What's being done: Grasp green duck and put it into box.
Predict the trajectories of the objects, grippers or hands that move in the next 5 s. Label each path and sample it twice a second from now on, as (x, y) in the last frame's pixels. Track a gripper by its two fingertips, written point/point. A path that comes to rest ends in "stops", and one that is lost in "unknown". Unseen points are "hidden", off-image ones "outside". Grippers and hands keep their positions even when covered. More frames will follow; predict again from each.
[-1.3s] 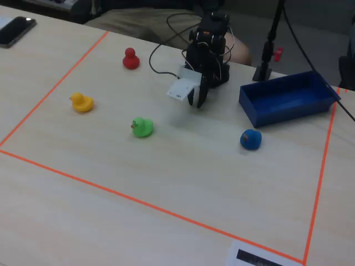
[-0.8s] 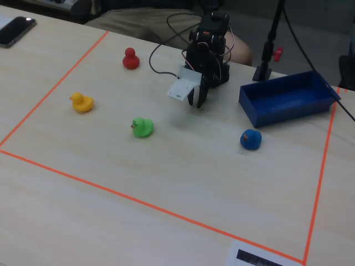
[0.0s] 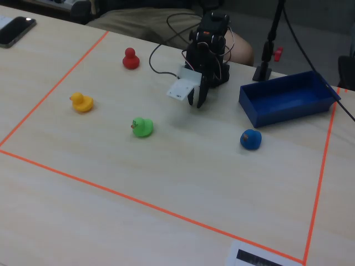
green rubber duck: (143, 127) (143, 127) (143, 127) (143, 127) (143, 127) (143, 127) (143, 127) (142, 127) (164, 103) (225, 83) (269, 81)
gripper: (192, 106)/(196, 107) (192, 105)/(193, 105) (167, 89)/(179, 97) (117, 63)/(128, 76) (123, 104)/(136, 117) (125, 116)/(138, 129) (134, 121)/(146, 134) (136, 126)/(142, 134) (148, 110)/(150, 112) (226, 81)/(230, 82) (266, 83)/(270, 84)

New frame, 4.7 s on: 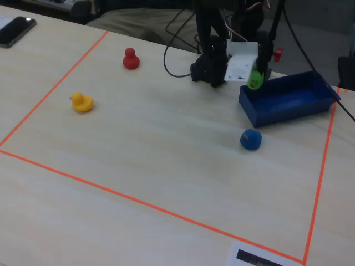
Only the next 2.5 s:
green rubber duck: (255, 79) (270, 89) (271, 100) stops
gripper: (247, 80)/(251, 81) (270, 90)/(274, 90) (268, 95)/(291, 96) (211, 85)/(211, 85) (195, 112)/(195, 112) (196, 106)/(196, 106)

